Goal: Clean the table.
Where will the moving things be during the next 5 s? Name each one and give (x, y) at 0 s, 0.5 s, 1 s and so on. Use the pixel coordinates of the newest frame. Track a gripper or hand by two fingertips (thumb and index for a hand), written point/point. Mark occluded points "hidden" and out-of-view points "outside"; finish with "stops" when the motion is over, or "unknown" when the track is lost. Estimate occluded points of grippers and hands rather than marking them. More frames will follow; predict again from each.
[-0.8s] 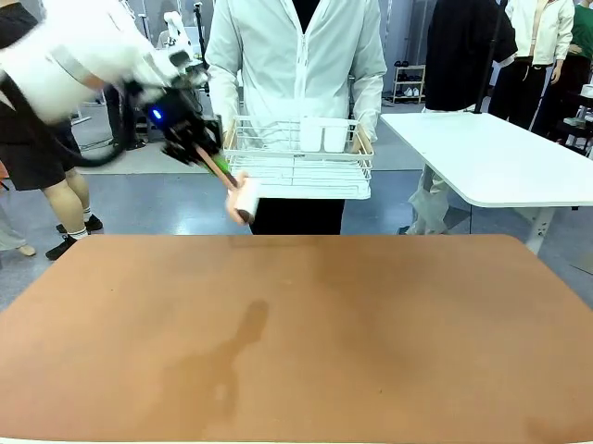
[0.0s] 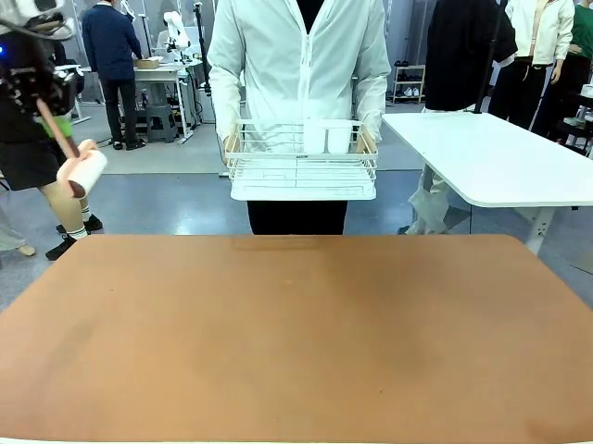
pink lint roller: (75, 159) (74, 163) (72, 167) (71, 169) (71, 169) (71, 169) (71, 169) (71, 169) (78, 168) (87, 167) (96, 166)
white wire dish rack: (302, 162) (298, 162) (293, 163) (290, 175) (288, 205) (286, 229) (287, 244) (287, 260) stops
hand on the left: (234, 138)/(232, 154) (230, 138)/(228, 155) (226, 139)/(224, 155) (218, 148)/(217, 166) (206, 171)/(205, 192) (206, 190)/(204, 212) (223, 203)/(220, 221) (240, 216)/(237, 229) (237, 215)/(234, 228) (228, 212)/(226, 225) (220, 208)/(218, 221)
hand on the right: (362, 140)/(364, 156) (359, 140)/(361, 156) (356, 140)/(358, 156) (357, 149)/(359, 167) (366, 172)/(368, 195) (373, 190)/(375, 215) (376, 202)/(380, 222) (379, 213)/(385, 229) (361, 211)/(366, 226) (338, 205)/(342, 221) (314, 200)/(318, 216)
robot's left gripper: (72, 132)/(62, 132) (63, 146)/(54, 147) (63, 146)/(54, 146) (63, 146)/(54, 146) (63, 146)/(54, 146) (63, 146)/(54, 146) (63, 146)/(54, 146) (63, 146)/(54, 146) (63, 146)/(54, 146) (63, 146)/(54, 146) (88, 143)/(79, 145)

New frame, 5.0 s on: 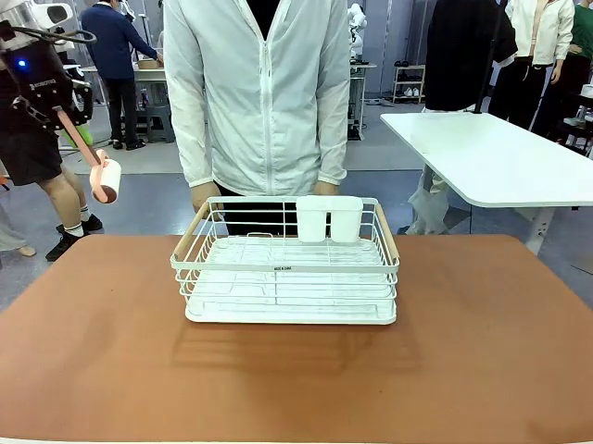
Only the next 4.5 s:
pink lint roller: (96, 166) (96, 182) (96, 199) (113, 225) (124, 247) (126, 258) (125, 263) (124, 271) (123, 277) (123, 277)
hand on the left: (220, 208)/(218, 221) (236, 208)/(233, 221) (252, 207)/(249, 220) (250, 206)/(247, 220) (247, 207)/(244, 220) (245, 207)/(241, 220) stops
hand on the right: (314, 200)/(318, 216) (328, 200)/(331, 217) (341, 201)/(345, 217) (343, 202)/(346, 218) (342, 202)/(345, 218) (339, 202)/(342, 219) stops
robot's left gripper: (88, 143)/(79, 145) (79, 165)/(70, 169) (83, 179)/(78, 185) (100, 208)/(97, 215) (114, 230)/(112, 237) (115, 244)/(112, 251) (115, 235)/(106, 257) (102, 231)/(82, 264) (98, 226)/(70, 255) (98, 224)/(70, 252)

